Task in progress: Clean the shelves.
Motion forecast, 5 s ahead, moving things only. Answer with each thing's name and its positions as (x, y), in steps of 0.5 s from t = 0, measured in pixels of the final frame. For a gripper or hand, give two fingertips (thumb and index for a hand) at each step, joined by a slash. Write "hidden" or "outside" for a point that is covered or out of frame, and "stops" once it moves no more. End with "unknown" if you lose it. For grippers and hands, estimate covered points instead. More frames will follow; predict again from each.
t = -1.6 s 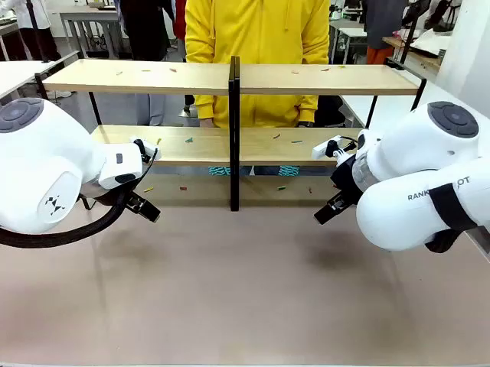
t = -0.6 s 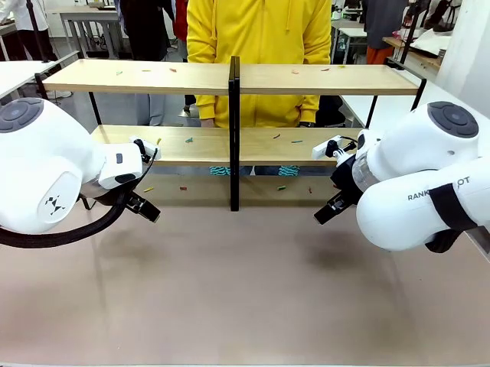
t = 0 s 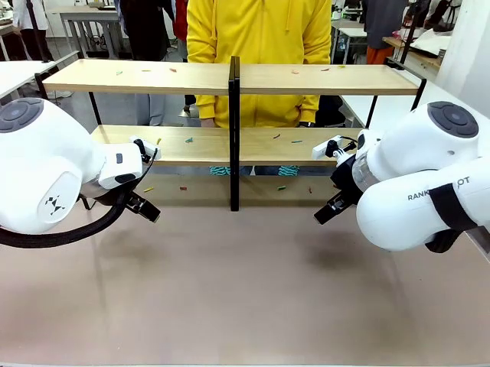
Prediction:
teal microfiber duster: (289, 165) (286, 132) (283, 99) (280, 66) (277, 33) (277, 6) (290, 3) (308, 7) (316, 19) stops
left gripper: outside outside outside outside outside (46, 98)/(45, 95) (53, 99)/(52, 96) (47, 74)/(45, 71) (51, 49)/(49, 46) (57, 40)/(57, 37) (59, 43)/(58, 40)
right gripper: outside outside outside outside outside (429, 86)/(431, 89) (416, 89)/(418, 92) (414, 93)/(415, 96) (411, 94)/(412, 97) (411, 88)/(412, 91) (413, 80)/(414, 83)
hand on the right: (297, 141)/(302, 149) (291, 112)/(293, 119) (285, 83)/(285, 89) (279, 53)/(276, 58) (273, 24)/(268, 28) (271, 0)/(264, 4) (286, 4)/(280, 8) (299, 21)/(291, 31) (305, 30)/(297, 39) (308, 30)/(302, 39) (309, 27)/(302, 34)

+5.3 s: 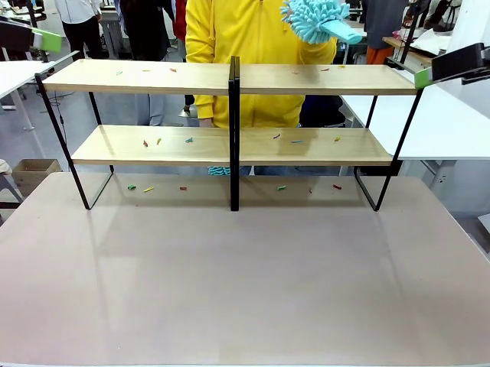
teal microfiber duster: (319, 21) (318, 22) (318, 23) (318, 22) (319, 21) (321, 21) (323, 22) (324, 21) (325, 15) (349, 30) (337, 35)
right gripper: (415, 80)/(416, 83) (414, 79)/(415, 83) (413, 78)/(414, 82) (406, 5)/(413, 38) (370, 2)/(375, 46) (339, 2)/(348, 51) (328, 10)/(341, 48) (328, 25)/(334, 37) (333, 22)/(338, 29) (366, 42)/(369, 48) (354, 47)/(358, 53)
hand on the left: (214, 135)/(209, 142) (214, 135)/(209, 142) (214, 135)/(209, 142) (214, 135)/(209, 142) (214, 135)/(210, 142) (215, 135)/(210, 142) (217, 135)/(212, 142) (224, 135)/(220, 142) (222, 143)/(216, 150) (214, 166)/(208, 173) (210, 173)/(204, 180)
hand on the right: (309, 27)/(302, 34) (309, 28)/(302, 36) (309, 29)/(302, 37) (309, 28)/(303, 36) (310, 27)/(303, 35) (312, 27)/(305, 35) (315, 28)/(308, 36) (319, 26)/(312, 34) (300, 96)/(296, 106) (303, 157)/(306, 165) (302, 171)/(307, 179)

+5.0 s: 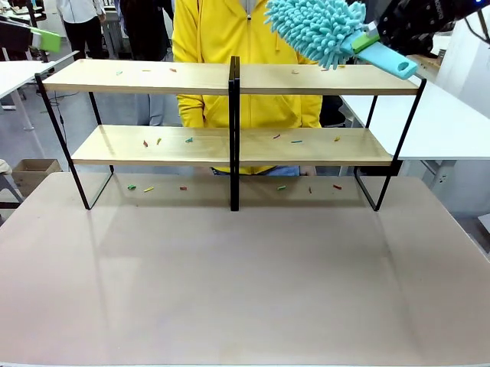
teal microfiber duster: (337, 35) (394, 32) (479, 19) (479, 21) (478, 21) (443, 22) (390, 26) (358, 31) (336, 45) (359, 54) (411, 38)
teal microfiber duster: hidden (232, 170) (274, 125) (249, 109) (226, 102) (194, 107) (147, 110) (119, 113) (93, 120) (110, 113) (179, 140)
red scrap: (145, 143) (145, 143) (145, 143) (145, 143) (145, 143) (144, 143) (121, 146) (86, 152) (89, 188) (90, 202) (90, 202)
yellow scrap: (158, 141) (158, 141) (158, 141) (158, 141) (158, 141) (158, 141) hidden hidden hidden (85, 207) (85, 207)
teal scrap: (189, 140) (189, 140) (189, 140) (189, 140) (189, 140) (189, 140) hidden hidden hidden (52, 193) (52, 193)
pink scrap: (295, 72) (295, 72) (295, 72) (295, 72) (295, 72) (295, 72) (295, 72) (295, 72) hidden hidden (388, 75)
dark red scrap: (325, 70) (325, 70) (325, 70) (325, 70) (325, 70) (325, 70) (325, 70) (325, 70) hidden hidden (406, 194)
yellow scrap: (341, 67) (341, 67) (341, 67) (341, 67) (341, 67) (341, 67) (341, 67) (341, 67) hidden hidden (411, 187)
right gripper: (354, 47)/(358, 53) (433, 41)/(434, 47) outside outside outside outside (449, 36)/(448, 37) (388, 35)/(387, 37) (358, 48)/(358, 47) (379, 57)/(381, 54) (430, 44)/(433, 41)
hand on the left: (210, 173)/(204, 180) (220, 164)/(217, 171) (245, 125)/(237, 132) (233, 89)/(227, 95) (222, 66)/(216, 73) (203, 65)/(194, 72) (174, 66)/(163, 73) (157, 66)/(145, 73) (145, 85)/(134, 91) (157, 92)/(148, 97) (188, 115)/(181, 121)
hand on the right: (302, 171)/(307, 179) (283, 165)/(285, 174) (291, 133)/(294, 142) (308, 139)/(312, 148) (312, 143)/(316, 151) (302, 142)/(306, 151) (301, 142)/(305, 151) (301, 142)/(305, 151) (299, 143)/(303, 151) (295, 143)/(298, 152) (287, 143)/(291, 152)

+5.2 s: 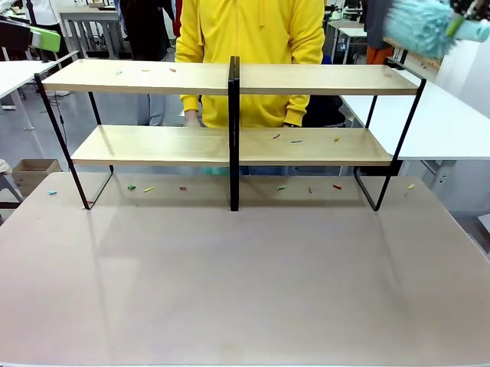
teal microfiber duster: (432, 27) (413, 28) (423, 8) hidden hidden (479, 3) (470, 9) (467, 10) (459, 19) (442, 45) (457, 43)
teal microfiber duster: (213, 162) hidden hidden hidden (229, 142) (261, 50) (225, 47) (184, 44) (128, 43) (87, 52) (53, 51)
light green scrap: (119, 73) (119, 73) (119, 73) (119, 73) (119, 73) (119, 73) (119, 73) (119, 73) hidden hidden (74, 227)
yellow scrap: (146, 70) (146, 70) (146, 70) (146, 70) (146, 70) (146, 70) (146, 70) (143, 70) hidden hidden (87, 232)
pink scrap: (173, 70) (173, 70) (173, 70) (173, 70) (173, 70) (173, 70) (173, 70) (173, 70) hidden hidden (93, 219)
right gripper: (449, 34)/(452, 31) (429, 37)/(431, 36) (447, 13)/(449, 15) outside outside outside outside outside outside (473, 54)/(477, 58) outside
hand on the left: (201, 130)/(194, 138) (204, 166)/(199, 173) (207, 170)/(201, 177) (209, 161)/(203, 168) (215, 112)/(209, 120) (229, 47)/(221, 55) (212, 32)/(203, 37) (189, 19)/(179, 21) (147, 17)/(136, 16) (112, 20)/(101, 18) (88, 15)/(78, 13)
hand on the right: (283, 143)/(287, 151) (281, 139)/(284, 148) (283, 170)/(287, 176) (291, 164)/(294, 171) (299, 145)/(302, 155) (310, 143)/(313, 153) (308, 145)/(311, 154) (304, 147)/(308, 156) (297, 155)/(297, 164) (293, 160)/(290, 169) (292, 157)/(292, 167)

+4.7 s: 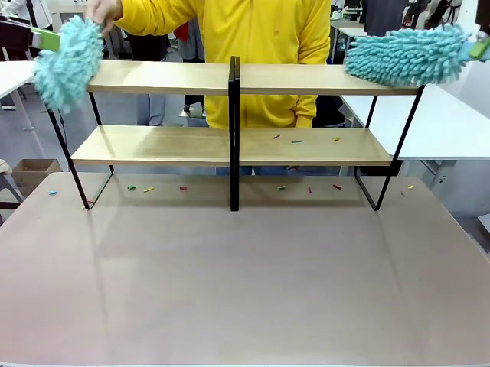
teal microfiber duster: (436, 55) (471, 34) hidden hidden hidden hidden (477, 17) (459, 48) (445, 85) (439, 129) (433, 173)
teal microfiber duster: (72, 58) (41, 46) (139, 109) (218, 159) hidden hidden (206, 157) (208, 142) (198, 138) (170, 150) (141, 161)
green scrap: (132, 187) (132, 187) (132, 187) (132, 187) (132, 187) (132, 187) (132, 187) (132, 187) (128, 188) (121, 188) (113, 189)
yellow scrap: (149, 189) (149, 189) (149, 189) (149, 189) (149, 189) (149, 189) (149, 189) (149, 189) (143, 189) (130, 191) (117, 192)
hand on the left: (100, 21)/(89, 20) (80, 11)/(70, 9) (142, 74)/(133, 77) (194, 135)/(187, 142) (200, 167)/(196, 174) (198, 155)/(193, 162) (199, 127)/(193, 133) (203, 112)/(195, 116) (200, 106)/(191, 110) (186, 115)/(177, 118) (171, 124)/(162, 126)
hand on the right: (292, 160)/(289, 169) (292, 155)/(294, 165) (287, 151)/(290, 161) (283, 151)/(286, 161) (285, 164)/(287, 172) (287, 165)/(290, 172) (290, 155)/(292, 164) (296, 147)/(299, 156) (298, 140)/(301, 150) (293, 136)/(296, 145) (289, 131)/(291, 141)

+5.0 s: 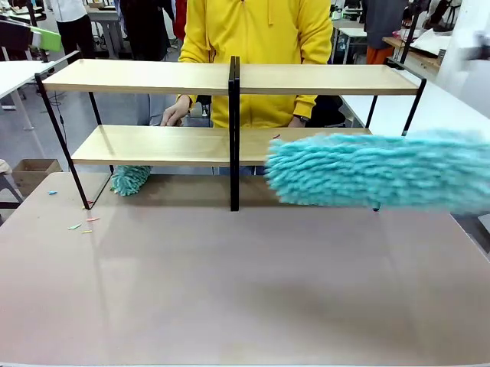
teal microfiber duster: (433, 173) (452, 203) (371, 158) (346, 152) (321, 146) (305, 142) (363, 145) (380, 142) (373, 140) (401, 149) (452, 112)
teal microfiber duster: (141, 161) (124, 163) (101, 155) hidden hidden hidden hidden hidden hidden (240, 152) (272, 152)
red scrap: (90, 202) (90, 202) (66, 205) stops
green scrap: (113, 189) hidden (58, 195) (55, 196) (52, 196) stops
yellow scrap: (117, 192) hidden (93, 194) stops
dark red scrap: (276, 136) (276, 136) hidden hidden hidden hidden hidden (404, 190) (404, 190) (404, 190) hidden
blue scrap: hidden (297, 141) hidden hidden hidden hidden hidden (411, 196) (411, 196) (411, 196) hidden
yellow scrap: hidden (337, 139) hidden hidden hidden hidden hidden (397, 190) (397, 190) (397, 190) hidden
right gripper: outside outside (401, 164)/(402, 161) (371, 161)/(373, 158) (342, 157)/(345, 154) (322, 155)/(326, 152) (373, 161)/(379, 157) (386, 161)/(392, 158) (387, 156)/(392, 153) (400, 151)/(402, 149) outside
hand on the left: (171, 124)/(162, 126) (165, 125)/(154, 127) (158, 125)/(145, 127) (177, 140)/(167, 143) (195, 154)/(188, 160) (207, 166)/(203, 173) (199, 169)/(194, 176) (196, 170)/(191, 177) (207, 148)/(201, 155) (230, 121)/(224, 127) (263, 119)/(257, 122)
hand on the right: (289, 131)/(291, 141) (286, 131)/(289, 141) (289, 132)/(291, 142) (290, 139)/(293, 149) (291, 146)/(294, 156) (291, 153)/(294, 162) (288, 163)/(292, 171) (290, 165)/(294, 173) outside outside outside

